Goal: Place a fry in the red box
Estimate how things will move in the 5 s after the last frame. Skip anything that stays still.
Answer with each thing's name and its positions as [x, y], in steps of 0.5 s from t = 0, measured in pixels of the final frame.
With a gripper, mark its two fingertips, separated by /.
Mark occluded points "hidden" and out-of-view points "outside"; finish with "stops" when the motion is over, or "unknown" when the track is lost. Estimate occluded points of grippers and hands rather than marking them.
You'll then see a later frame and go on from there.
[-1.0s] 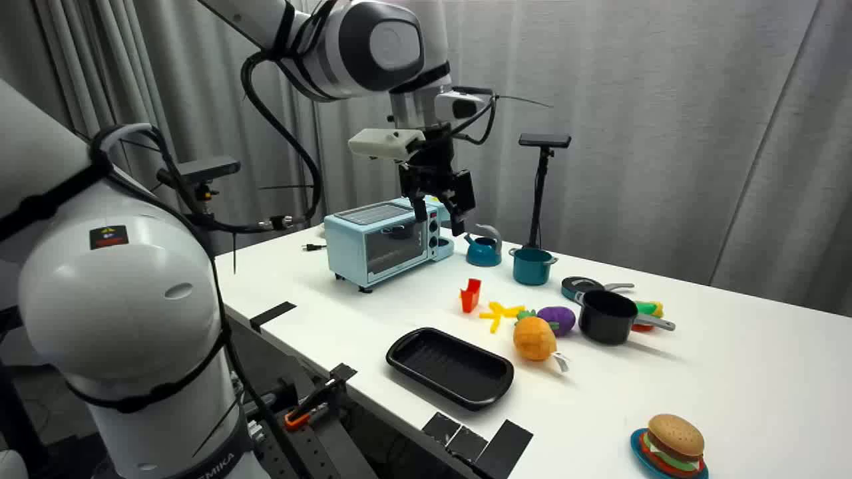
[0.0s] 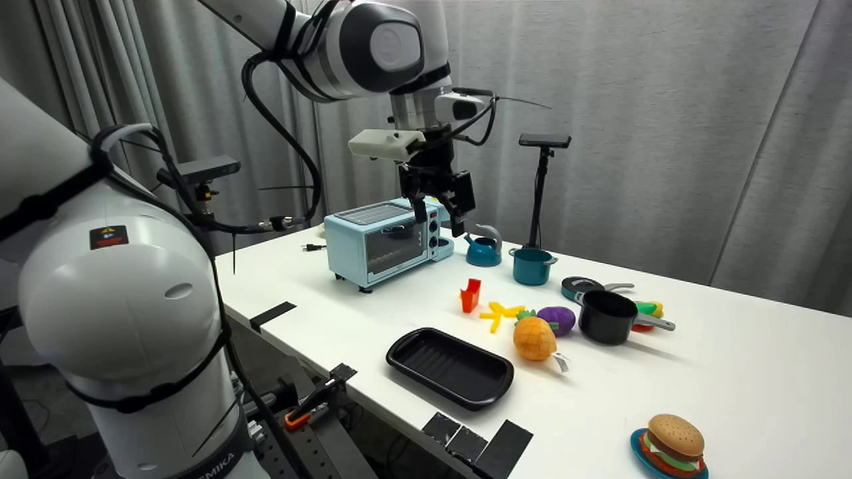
gripper: [458, 234]/[424, 223] [454, 240]/[421, 229] [454, 267]/[421, 255] [477, 286]/[443, 274] [500, 301]/[465, 289] [507, 304]/[472, 292] [501, 308]/[467, 296] [499, 320]/[464, 310] [504, 329]/[470, 319] [508, 330]/[476, 322] [507, 328]/[494, 325]

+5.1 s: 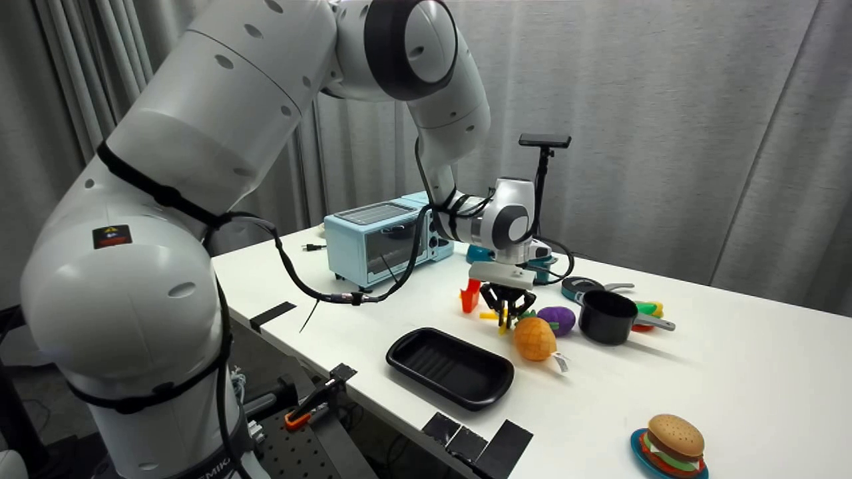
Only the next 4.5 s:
yellow toy fry: [505, 323] [508, 317] [497, 286] [483, 286] [471, 293] stops
gripper: [508, 326]/[502, 325] [513, 320]/[508, 319] [502, 289]/[497, 288] [483, 277]/[478, 276] [477, 277]/[473, 276] [478, 277]/[472, 276] [488, 276]/[465, 271] [492, 272]/[462, 266] [492, 262]/[461, 255] [494, 255]/[462, 250]

